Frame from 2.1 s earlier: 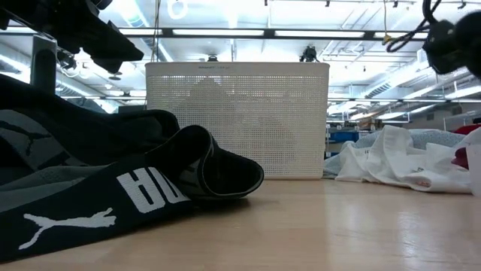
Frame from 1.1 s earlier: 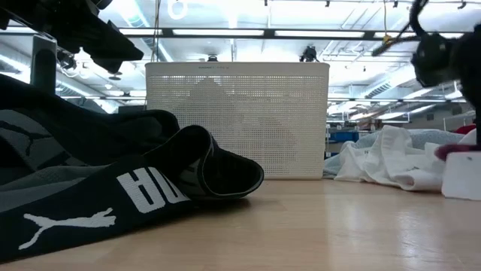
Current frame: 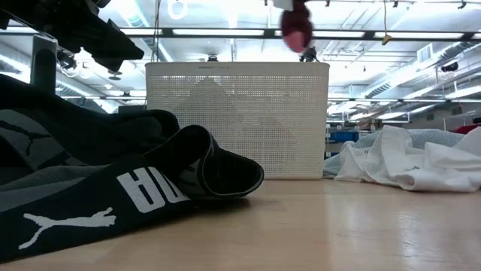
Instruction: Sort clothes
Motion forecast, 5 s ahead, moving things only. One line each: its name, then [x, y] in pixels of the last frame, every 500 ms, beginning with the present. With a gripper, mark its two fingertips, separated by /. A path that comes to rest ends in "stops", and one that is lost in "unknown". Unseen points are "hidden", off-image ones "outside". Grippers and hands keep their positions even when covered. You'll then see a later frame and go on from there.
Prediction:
maroon sock with white tag: [295, 24] [280, 39] hidden hidden hidden hidden hidden hidden hidden hidden hidden
robot's left gripper: [142, 54]/[133, 47] [145, 45]/[136, 37] [154, 18]/[146, 7] [155, 30]/[150, 20] [126, 44]/[119, 36] [104, 62]/[97, 55] [118, 47]/[111, 38] [119, 36]/[111, 22] [89, 111]/[77, 103] [79, 117]/[65, 105] [65, 139]/[54, 135]
robot's right gripper: [291, 6]/[291, 6] [278, 31]/[281, 33] [281, 69]/[289, 73] [275, 43]/[283, 53] [298, 34]/[303, 45] [323, 30]/[326, 42] [349, 69]/[353, 77] [351, 72]/[356, 80] [350, 71]/[354, 79] [356, 61]/[359, 71] [359, 55]/[362, 65]

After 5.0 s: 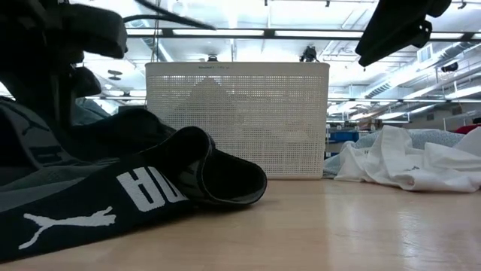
black boxer briefs: [107, 148] [107, 149] [107, 149] [107, 149] [107, 149] [107, 151] [112, 154] [134, 150] [167, 96] [212, 36] [222, 30]
grey Puma boxer briefs: [84, 197] [84, 197] [84, 197] [84, 197] [84, 197] [84, 197] [91, 200] [112, 206] [123, 179] [193, 138] [219, 129]
robot's left gripper: [65, 139]/[54, 135] [60, 149]/[48, 147] [99, 110]/[99, 110] [140, 43]/[139, 42] [162, 78]/[152, 68] [127, 135]/[116, 128] [109, 194]/[94, 197] [147, 159]/[146, 159] [182, 71]/[182, 71] outside outside
robot's right gripper: [359, 55]/[362, 65] [359, 75]/[363, 85] [369, 99]/[373, 111] stops

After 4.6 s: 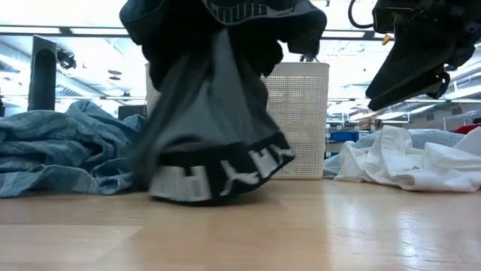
black boxer briefs: [222, 24] [222, 32] [221, 33] [224, 60] [237, 42] [240, 11] [238, 18] hidden hidden hidden hidden
grey Puma boxer briefs: [210, 129] [221, 129] [216, 132] [213, 166] [216, 155] [213, 167] stops
robot's left gripper: outside outside outside outside outside outside outside [242, 43]/[246, 42] [264, 75]/[268, 73] [258, 57]/[260, 52] outside

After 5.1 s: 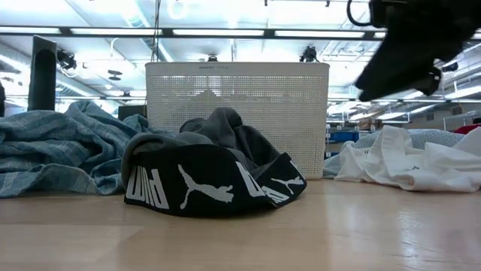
grey Puma boxer briefs: [213, 167] [213, 167] [213, 167] [208, 168] [203, 152] [231, 81] [246, 43] [244, 51] hidden hidden hidden
robot's left gripper: outside [150, 30]/[145, 19] [136, 64]/[131, 55] [142, 56]/[138, 46] [136, 63]/[131, 55] [135, 85]/[130, 78] [133, 95]/[127, 88] [133, 94]/[127, 88] [156, 60]/[151, 51] [164, 51]/[161, 43] [151, 60]/[149, 56]
robot's right gripper: [355, 87]/[359, 100] [297, 61]/[301, 76] [252, 95]/[259, 103] [215, 168]/[232, 173] [210, 133]/[211, 134] [246, 13]/[246, 13] outside [243, 20]/[244, 20] [235, 66]/[241, 69] [244, 42]/[253, 49] [267, 3]/[274, 14]

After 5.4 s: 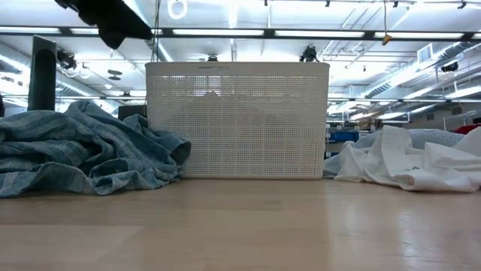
blue striped cloth: [83, 152] [83, 152] [83, 152] [83, 152] [83, 152] [83, 154] [87, 159] [95, 161] [138, 155] [199, 119] [239, 109]
robot's left gripper: [153, 36]/[151, 32] [154, 37]/[152, 26] [141, 45]/[138, 30] [91, 82]/[90, 75] [80, 112]/[70, 110] [103, 124]/[98, 125] [109, 168]/[106, 170] [124, 172]/[124, 172] [184, 90]/[185, 90] outside outside
robot's right gripper: outside [313, 39]/[320, 46] [310, 102]/[317, 112] [317, 115]/[323, 123] [316, 115]/[322, 122] [311, 113]/[318, 121] [310, 110]/[317, 118] stops

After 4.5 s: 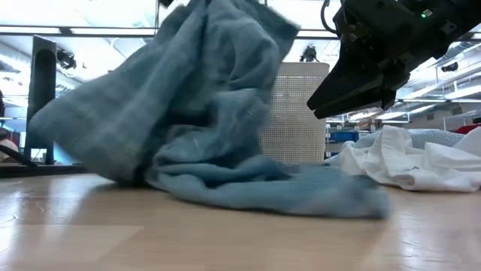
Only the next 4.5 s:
blue striped cloth: [199, 119] [239, 109] [242, 96] [228, 95] [217, 109] [216, 113] stops
robot's left gripper: outside outside outside outside outside [226, 54]/[227, 54] [223, 76]/[228, 74] [221, 27]/[226, 23] outside [135, 37]/[136, 29]
robot's right gripper: [310, 108]/[316, 116] [309, 107]/[315, 116] [310, 107]/[316, 116] [313, 112]/[318, 120] [314, 115]/[320, 123] [311, 110]/[317, 118] [312, 110]/[317, 119] [312, 112]/[317, 120] [314, 114]/[319, 121] [319, 96]/[323, 105]

